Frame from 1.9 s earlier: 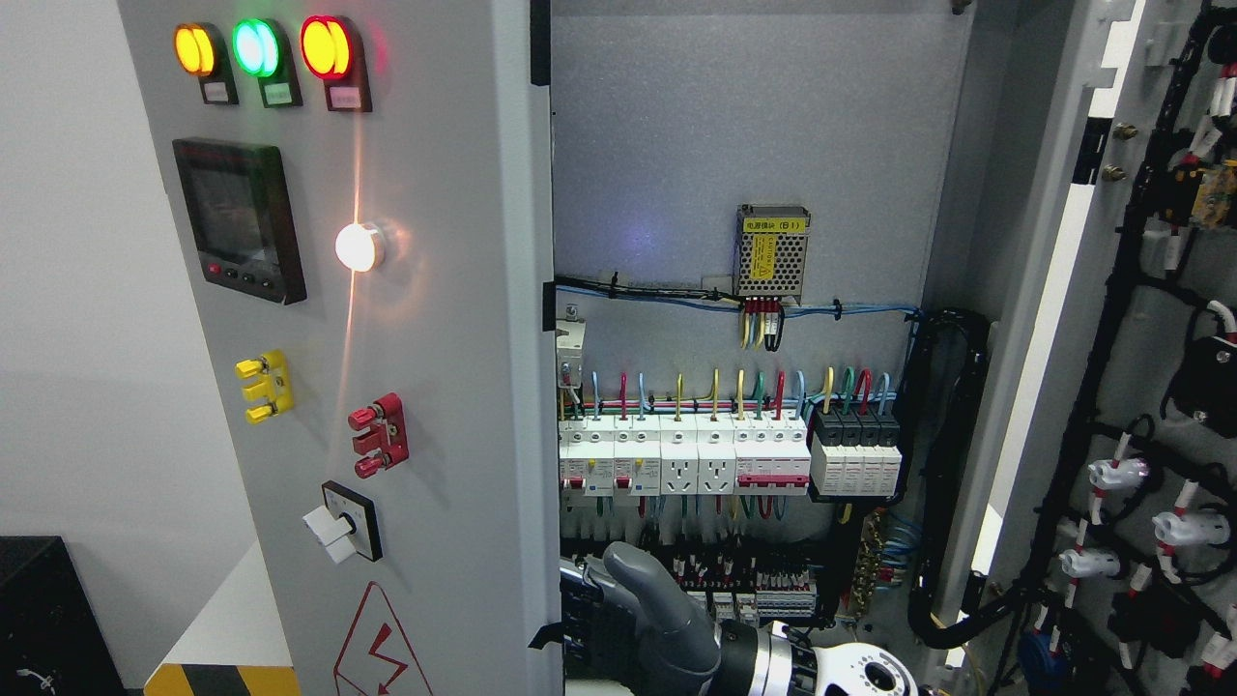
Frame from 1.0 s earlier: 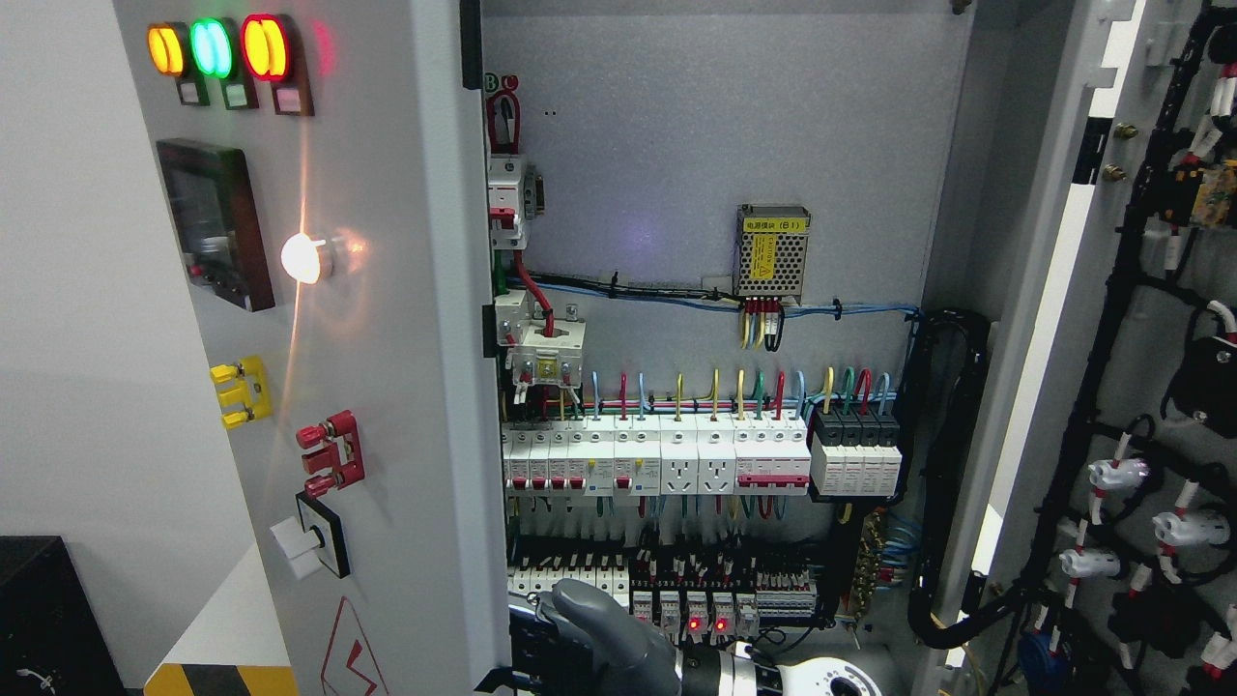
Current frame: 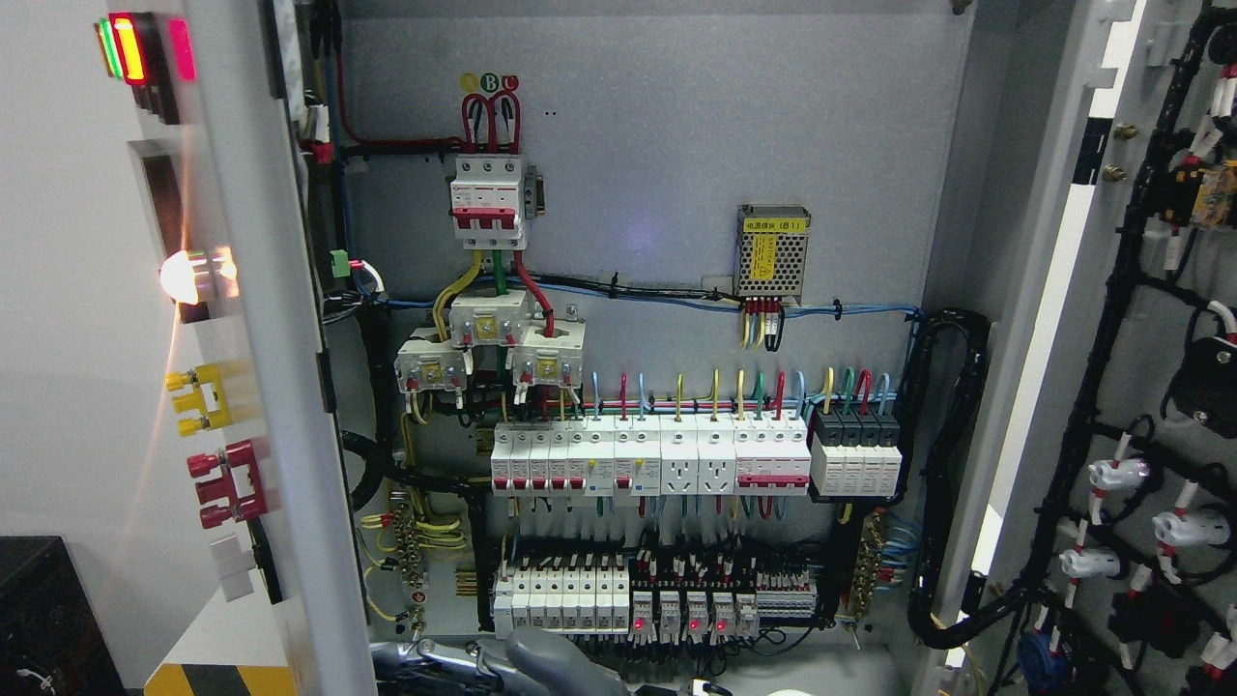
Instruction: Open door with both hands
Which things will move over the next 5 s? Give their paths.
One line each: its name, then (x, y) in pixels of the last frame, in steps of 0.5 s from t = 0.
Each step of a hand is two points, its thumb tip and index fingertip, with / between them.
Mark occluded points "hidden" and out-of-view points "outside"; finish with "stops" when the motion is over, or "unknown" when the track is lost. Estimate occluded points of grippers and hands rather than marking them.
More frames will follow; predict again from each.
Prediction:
grey cabinet door with indicator lights and meter: (238, 334) (207, 339) (176, 343) (150, 347) (128, 354) (122, 361) stops
right robot hand: (516, 638)/(359, 652) (474, 662)/(320, 676) (441, 681)/(288, 694) outside outside outside outside outside (439, 681)/(311, 688) (539, 662)/(434, 650) (633, 678)/(524, 640)

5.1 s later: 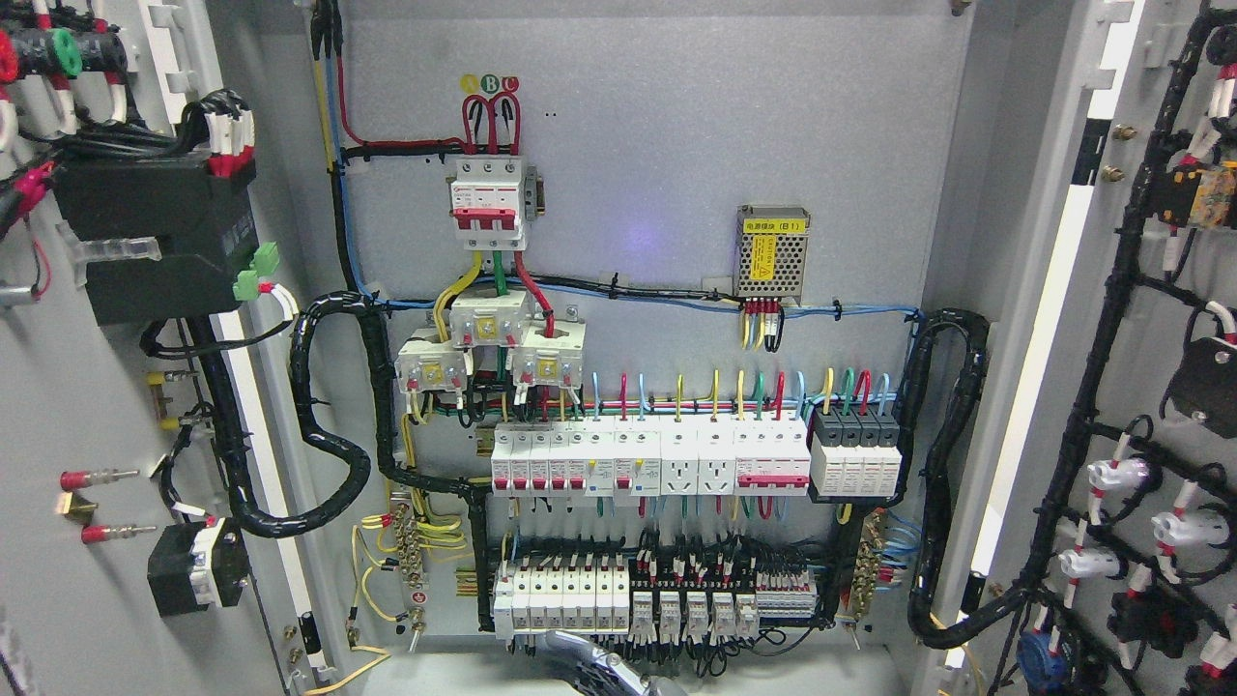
left robot hand: outside outside outside outside outside outside outside (361, 694)/(350, 675) (351, 694)/(339, 660) (320, 694)/(305, 645) (272, 686)/(252, 630)
right robot hand: (651, 684)/(539, 640) (717, 690)/(627, 652) (783, 694)/(715, 663) (818, 691)/(795, 663) (875, 681)/(874, 655) (949, 668)/(952, 643) (1001, 668)/(1009, 632) (1052, 681)/(1071, 624) (1112, 694)/(1123, 624) (1150, 686)/(1164, 630) outside

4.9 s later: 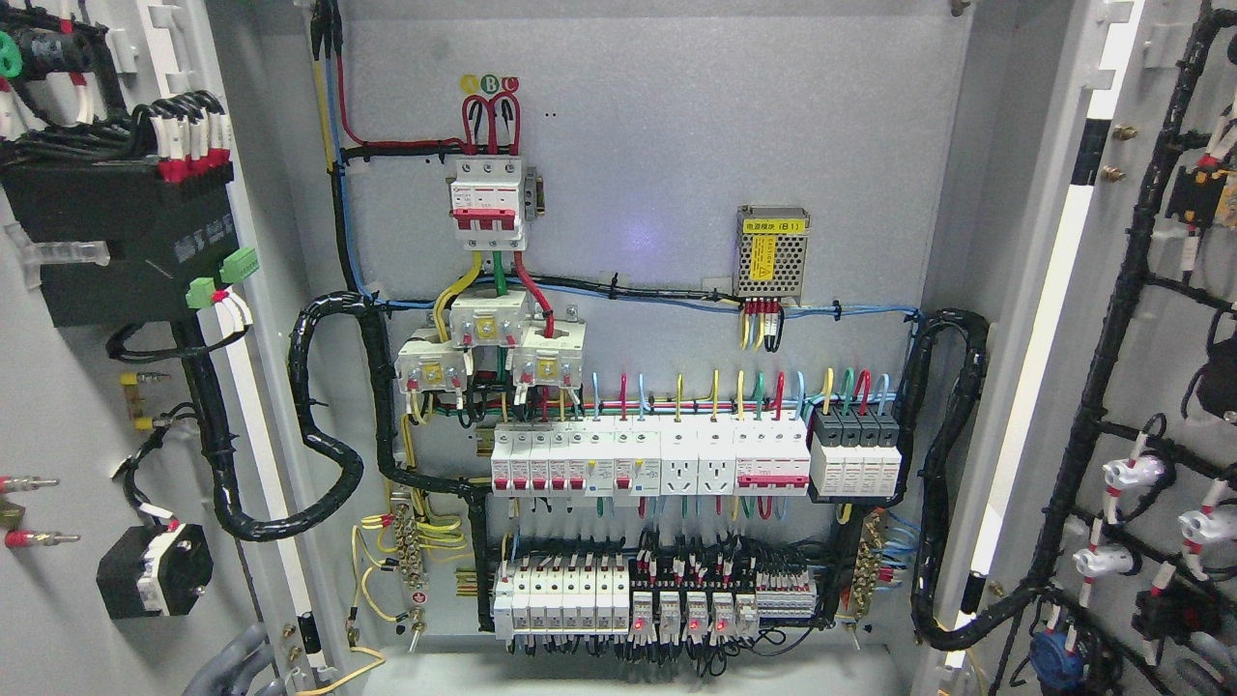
left robot hand: (280, 686)/(261, 630) (234, 683)/(211, 628) (173, 678)/(146, 619) (98, 675)/(73, 612) (30, 668)/(17, 612) outside outside outside outside outside outside

